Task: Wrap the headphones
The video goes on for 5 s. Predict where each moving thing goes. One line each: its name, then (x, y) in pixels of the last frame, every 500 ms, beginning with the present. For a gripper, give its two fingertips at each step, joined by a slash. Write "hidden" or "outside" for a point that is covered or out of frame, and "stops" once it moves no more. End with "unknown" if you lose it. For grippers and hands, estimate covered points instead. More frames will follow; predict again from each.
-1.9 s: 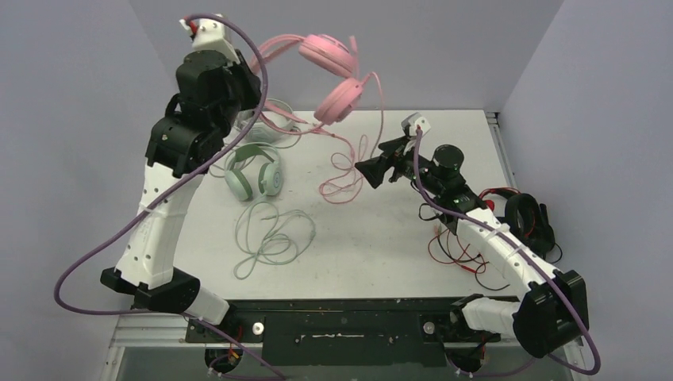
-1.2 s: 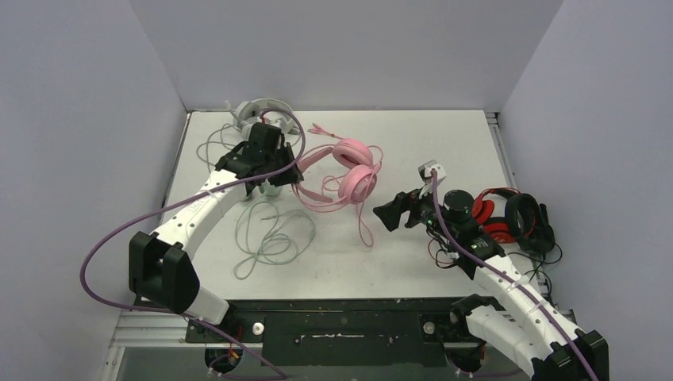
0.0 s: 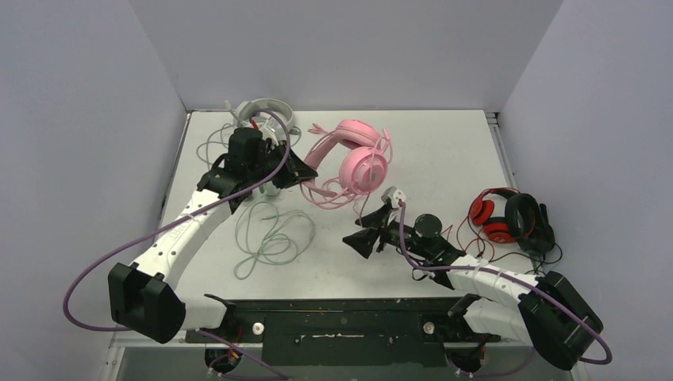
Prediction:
pink headphones with cable: (349, 163) (336, 166) (323, 169) (316, 181) (318, 177) (342, 174) (361, 171) (363, 185) (360, 166) (358, 151) (356, 136)
robot's left gripper: (314, 175)/(316, 173) (285, 161)/(287, 159) (277, 177)/(280, 175) (264, 181)/(268, 180) (270, 167)/(274, 167) (304, 160)/(308, 160) (330, 145)/(333, 146) (336, 157)/(339, 159) (331, 138)/(334, 139) (329, 139)/(333, 139) (317, 139)/(320, 138)
robot's right gripper: (343, 238)/(355, 221) (357, 219)/(359, 216) (364, 196)/(367, 194) (390, 172)/(394, 170) (385, 180)/(388, 177) (364, 189)/(366, 186) (349, 205)/(350, 201) (343, 205)/(345, 201) (337, 214)/(338, 211) (342, 206)/(344, 203) (357, 205)/(360, 203)

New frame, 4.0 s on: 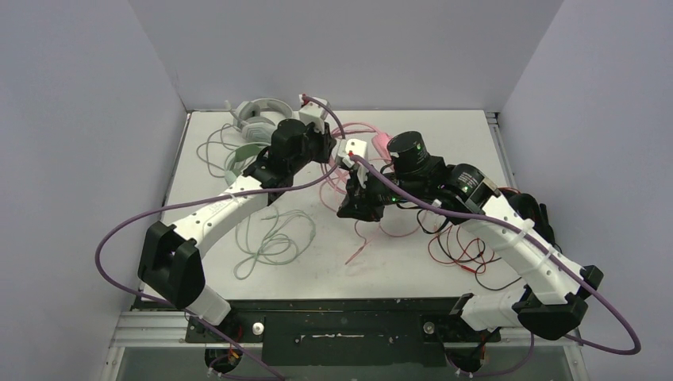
pink headphones with cable: (360, 167) (358, 152) (356, 137) (357, 130) (362, 141) (363, 164) (362, 190) (361, 190) (357, 174) (356, 168) (355, 169)
robot's left gripper: (332, 139)/(335, 141) (330, 138)/(333, 138) (318, 140)/(321, 139) (321, 140)/(323, 138) (331, 154)/(332, 152) (343, 177)/(345, 176) (343, 196)/(344, 195) (343, 195)/(344, 194) (340, 185)/(342, 183) (339, 180)/(340, 178) (337, 178)/(338, 176)
robot's right gripper: (337, 214)/(338, 210) (341, 208)/(342, 206) (357, 206)/(359, 204) (359, 218)/(361, 216) (366, 216)/(370, 214) (371, 202)/(375, 199) (362, 203)/(370, 195) (356, 213)/(368, 201) (364, 228)/(382, 222) (363, 257)/(380, 264) (357, 276)/(374, 285)

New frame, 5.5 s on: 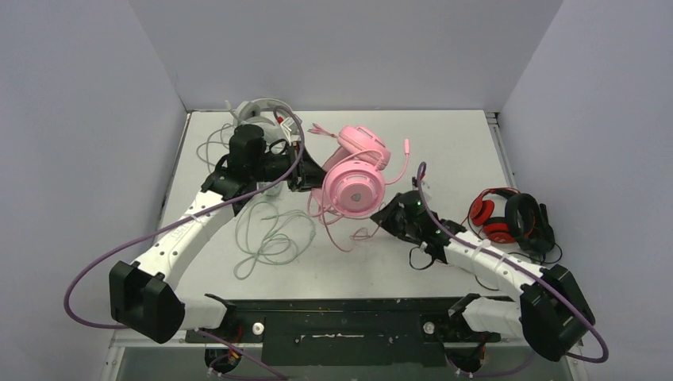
pink headphones with cable: (353, 174) (352, 208) (347, 251) (343, 260) (342, 252) (347, 228) (348, 201) (334, 167) (311, 125) (310, 105) (316, 112)
robot's left gripper: (335, 183)/(337, 182) (323, 200)/(325, 200) (321, 223)/(323, 225) (319, 228)/(321, 230) (314, 222)/(317, 225) (320, 209)/(323, 211) (307, 183)/(311, 184) (288, 166)/(291, 165) (254, 137)/(257, 135) (260, 114)/(264, 111) (271, 122)/(274, 119)
robot's right gripper: (373, 218)/(375, 219) (406, 162)/(408, 164) (418, 135)/(420, 136) (420, 122)/(422, 123) (423, 103)/(425, 105) (440, 51)/(442, 53) (454, 35)/(456, 36) (452, 58)/(453, 59) (426, 132)/(428, 133) (406, 188)/(408, 188) (365, 223)/(367, 223)

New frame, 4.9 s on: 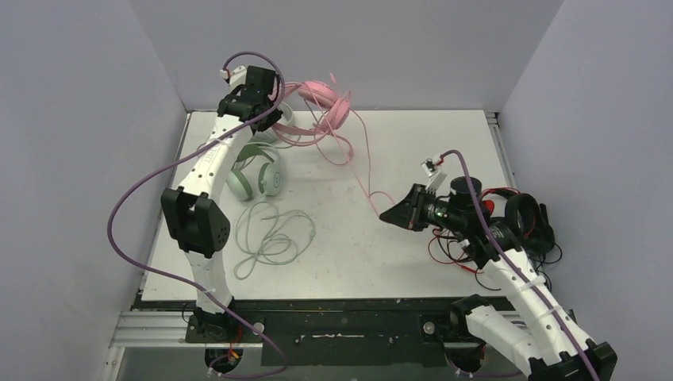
pink headphones with cable: (313, 112) (323, 115) (321, 112) (329, 137) (337, 171) (346, 208) (351, 230) (354, 240) (338, 260) (341, 258) (344, 264)
robot's left gripper: (268, 122)/(272, 119) (284, 127)/(287, 124) (278, 122)/(282, 119) (285, 138)/(288, 136) (299, 178)/(302, 178) (313, 203)/(317, 204) (318, 212)/(321, 214) (321, 218)/(324, 221) (314, 222)/(317, 226) (315, 225)/(318, 228) (320, 232)/(323, 235)
robot's right gripper: (381, 217)/(383, 217) (351, 226)/(353, 226) (380, 215)/(382, 215) (380, 210)/(382, 211) (380, 197)/(382, 197) (385, 191)/(387, 191) (387, 185)/(389, 186) (389, 177)/(391, 178) (389, 157)/(392, 159) (403, 118)/(408, 122) (412, 117)/(430, 126)

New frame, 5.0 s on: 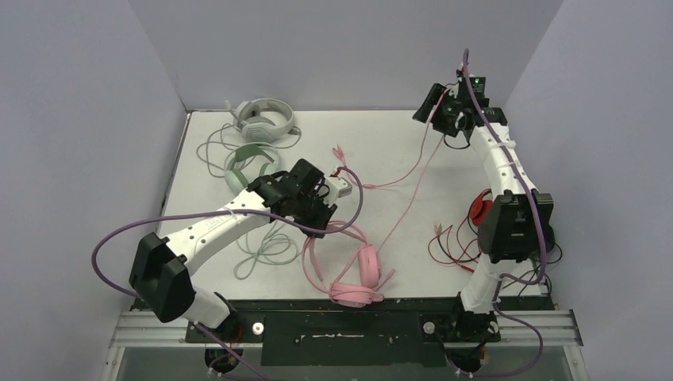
pink headphones with cable: (344, 264) (344, 246) (345, 247) (345, 247) (345, 247) (345, 248) (348, 251) (356, 252) (343, 232) (338, 194) (338, 164)
robot's left gripper: (320, 233)/(323, 236) (320, 219)/(322, 221) (322, 221)/(325, 223) (322, 221)/(325, 223) (322, 221)/(325, 223) (322, 222)/(324, 223) (323, 225)/(326, 227) (323, 231)/(326, 234) (313, 210)/(317, 213) (298, 172)/(302, 173) (285, 149)/(290, 148)
robot's right gripper: (415, 119)/(434, 128) (414, 165)/(436, 165) (430, 178)/(456, 173) (443, 159)/(470, 153) (415, 182)/(441, 187) (410, 215)/(428, 218) (411, 211)/(413, 212) (407, 138)/(410, 138) (403, 136)/(405, 137) (401, 148)/(403, 149) (377, 193)/(379, 193)

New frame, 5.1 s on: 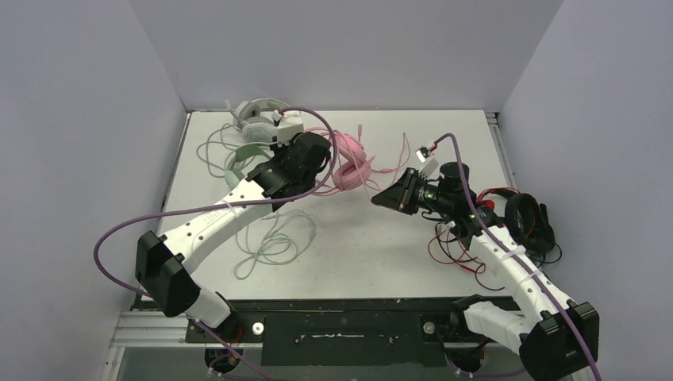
pink headphones with cable: (338, 160) (340, 148) (338, 148) (335, 149) (333, 148) (332, 145) (333, 143) (331, 147) (338, 187) (340, 243) (332, 267)
robot's left gripper: (286, 155)/(291, 154) (290, 149)/(294, 147) (279, 151)/(283, 150) (279, 148)/(284, 147) (281, 144)/(285, 143) (279, 143)/(283, 142) (290, 146)/(294, 145) (283, 142)/(285, 140) (308, 171)/(310, 171) (316, 207)/(318, 210) (320, 226)/(322, 230)
robot's right gripper: (373, 200)/(375, 201) (367, 208)/(377, 213) (375, 203)/(392, 193) (360, 206)/(375, 193) (354, 205)/(363, 197) (354, 201)/(355, 198) (371, 210)/(373, 208) (400, 194)/(403, 194) (421, 164)/(423, 165) (427, 118)/(430, 118) (426, 118)/(428, 118)

